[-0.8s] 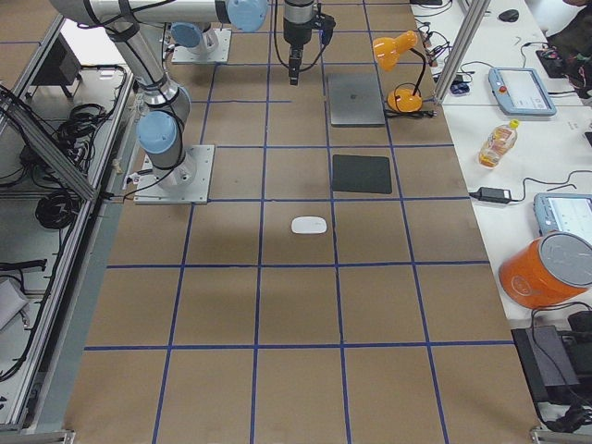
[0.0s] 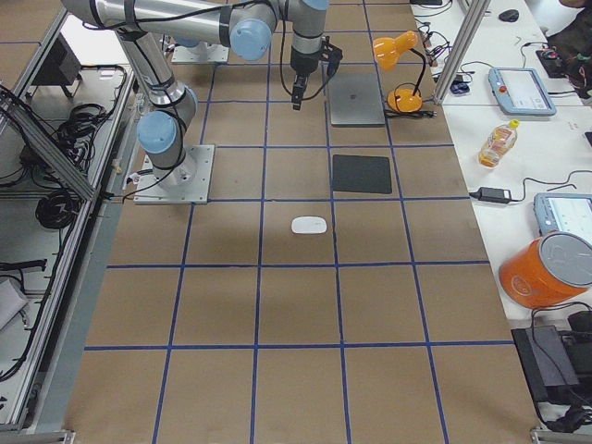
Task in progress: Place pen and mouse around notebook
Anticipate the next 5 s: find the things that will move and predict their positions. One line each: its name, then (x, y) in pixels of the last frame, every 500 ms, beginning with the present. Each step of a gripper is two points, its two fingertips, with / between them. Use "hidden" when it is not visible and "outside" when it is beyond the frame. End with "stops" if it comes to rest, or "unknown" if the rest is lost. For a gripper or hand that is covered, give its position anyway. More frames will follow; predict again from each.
robot's left gripper: outside outside outside outside outside (298, 1)/(297, 10) (300, 6)/(299, 15) (300, 9)/(299, 17) (300, 13)/(299, 18) (301, 12)/(301, 15) (307, 11)/(308, 14)
robot's right gripper: (302, 87)/(297, 106) (315, 133)/(309, 154) (316, 174)/(314, 197) (317, 195)/(317, 219) (319, 206)/(319, 229) (321, 212)/(322, 236) (322, 215)/(323, 239) (319, 216)/(319, 239) (315, 215)/(315, 238) stops

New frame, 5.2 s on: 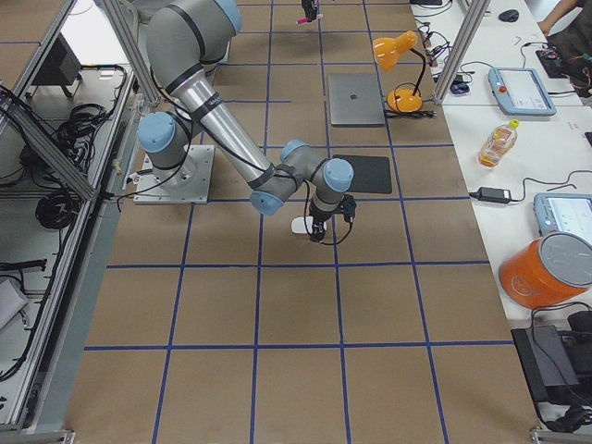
white computer mouse: (309, 225) (309, 224) (310, 223) (314, 218) (331, 199) (355, 179) (367, 169) stops
pink pen: (309, 19) (305, 47) (301, 75) (297, 96) (296, 100) hidden hidden hidden hidden hidden hidden
robot's left gripper: (310, 17)/(311, 19) (310, 47)/(314, 49) (306, 75)/(311, 76) (296, 95)/(302, 95) (294, 85)/(311, 88) (305, 38)/(319, 47) outside/(308, 3) outside outside stops
robot's right gripper: (312, 217)/(313, 240) (312, 218)/(313, 239) (311, 220)/(312, 235) (316, 215)/(317, 230) (335, 194)/(336, 208) (362, 173)/(362, 186) (370, 163)/(370, 176) (369, 162)/(369, 174) (372, 163)/(373, 177) (372, 150)/(374, 170) (340, 105)/(340, 126)

